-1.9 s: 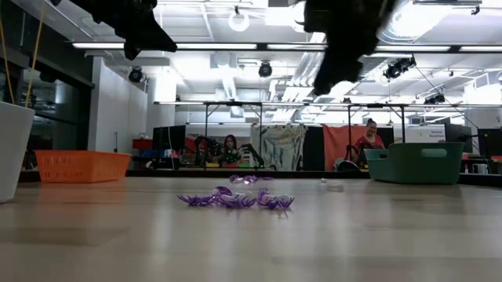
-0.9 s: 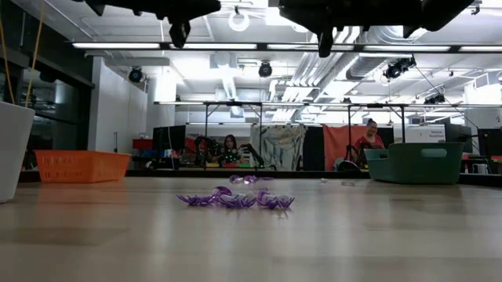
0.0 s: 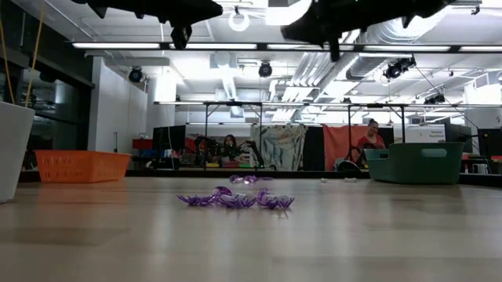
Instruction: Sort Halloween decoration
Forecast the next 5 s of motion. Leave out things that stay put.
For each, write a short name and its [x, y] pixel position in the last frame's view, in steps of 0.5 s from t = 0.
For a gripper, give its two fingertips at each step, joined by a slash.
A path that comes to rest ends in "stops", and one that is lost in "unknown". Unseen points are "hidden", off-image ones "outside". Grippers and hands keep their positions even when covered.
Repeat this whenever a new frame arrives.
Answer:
robot's left gripper: [222, 12]/[222, 12] [220, 19]/[220, 19] [220, 19]/[220, 19] [220, 19]/[220, 19] [220, 19]/[220, 19] [220, 19]/[220, 19] [220, 19]/[220, 19] [220, 20]/[220, 20] [220, 19]/[220, 19] [220, 20]/[220, 20] [217, 26]/[217, 26]
robot's right gripper: [282, 35]/[284, 38] [399, 120]/[408, 119] [403, 146]/[413, 146] [356, 130]/[364, 131] [349, 155]/[353, 155] [346, 170]/[350, 169] [323, 160]/[327, 160] [343, 172]/[346, 172] [315, 169]/[323, 170] [320, 176]/[328, 176] [319, 186]/[327, 185]

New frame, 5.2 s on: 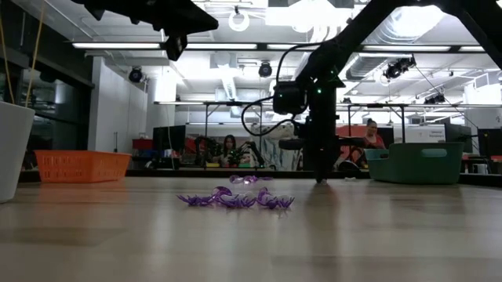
small white googly eye: [323, 180] [322, 168] [297, 122] [250, 94] [161, 91] [148, 94] [135, 97] [163, 89] [240, 81] [290, 78] [304, 74]
robot's left gripper: [217, 26]/[217, 26] outside outside outside outside outside outside outside outside [137, 106]/[137, 106] [112, 140]/[112, 140]
robot's right gripper: [322, 186]/[324, 186] [320, 171]/[320, 171] [303, 129]/[303, 129] [251, 93]/[251, 93] [146, 89]/[146, 89] [105, 101]/[105, 101] [111, 118]/[111, 118] [160, 84]/[160, 84] [240, 84]/[240, 84] [300, 76]/[300, 76] [305, 74]/[305, 74]

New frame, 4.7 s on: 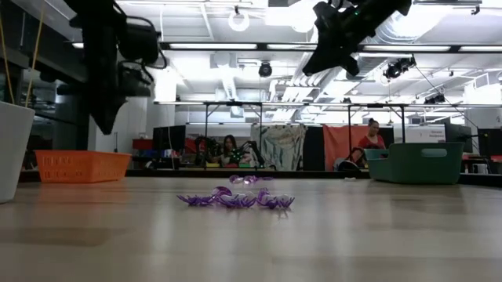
orange plastic basket: [83, 166] [83, 166] [89, 166] [118, 167] [125, 167] stops
small white googly eye: [304, 74] [304, 74] [304, 74] [304, 74] [282, 70] [199, 99] [132, 108] [128, 127] hidden hidden hidden
robot's left gripper: [107, 132]/[107, 132] [111, 147]/[111, 147] [117, 159]/[117, 159] [148, 160]/[148, 160] [162, 114]/[162, 114] [153, 5]/[153, 5] outside outside outside [152, 1]/[152, 1] [162, 14]/[162, 14]
robot's right gripper: [305, 74]/[305, 74] [304, 74]/[304, 74] [305, 74]/[305, 74] [304, 73]/[304, 73] [282, 70]/[282, 70] [197, 101]/[197, 101] [132, 107]/[132, 107] [127, 124]/[130, 125] [128, 112]/[138, 124] [222, 101]/[223, 112] [338, 104]/[326, 123]

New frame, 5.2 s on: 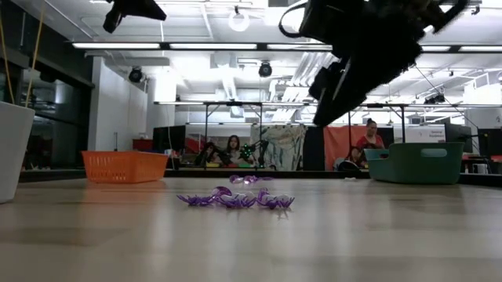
white googly eye: [281, 198] [281, 198] [281, 198] [281, 198] [281, 198] [281, 198] [281, 198] [280, 198] [281, 198] [282, 198] [289, 168]
robot's left gripper: [166, 19]/[166, 19] outside outside outside outside outside stops
robot's right gripper: [331, 113]/[314, 128] [300, 137]/[292, 145] [279, 154]/[265, 163] [270, 180]/[262, 184] [268, 188]/[263, 192] [271, 175]/[267, 179] [290, 201]/[281, 195] [277, 207]/[268, 199] [273, 217]/[269, 211] [271, 210]/[271, 209] [275, 175]/[275, 175]

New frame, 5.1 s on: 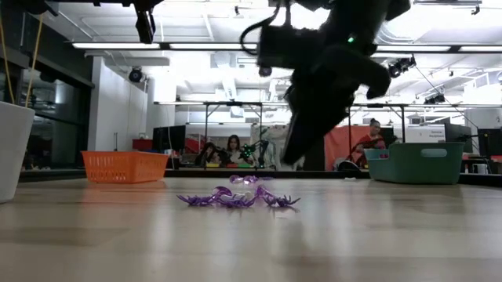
white googly eye: [290, 161] [314, 118] [282, 76] [250, 35] [199, 40] [148, 82] hidden hidden hidden hidden hidden
robot's left gripper: outside outside outside outside outside outside outside outside outside outside [210, 27]/[210, 27]
robot's right gripper: [285, 164]/[285, 164] [305, 117]/[305, 117] [240, 17]/[240, 17] [235, 6]/[235, 6] [204, 41]/[204, 41] [143, 75]/[143, 75] [132, 115]/[132, 115] [129, 111]/[136, 118] [205, 105]/[212, 108] [265, 142]/[275, 149] [249, 133]/[259, 141]

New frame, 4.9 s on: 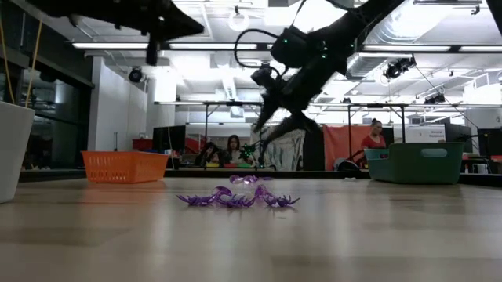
white googly eye: [242, 179] [242, 179] [243, 178] [253, 174] [262, 169] [263, 158] [227, 120] [191, 82] [226, 88] [356, 174] [421, 178]
purple plastic spider ring: [252, 179] [253, 179] [254, 179] [258, 180] [261, 181] stops
robot's left gripper: [205, 30]/[205, 30] outside [200, 10]/[200, 10] [196, 12]/[196, 12] [192, 5]/[192, 5] outside outside outside outside [210, 39]/[210, 39] [213, 38]/[213, 38]
robot's right gripper: [254, 134]/[264, 143] [232, 162]/[244, 167] [230, 181]/[244, 183] [244, 184]/[247, 184] [261, 172]/[261, 172] [284, 158]/[285, 158] [231, 94]/[231, 94] [179, 65]/[179, 65] [220, 62]/[220, 62] [310, 47]/[310, 47] [330, 61]/[330, 61]

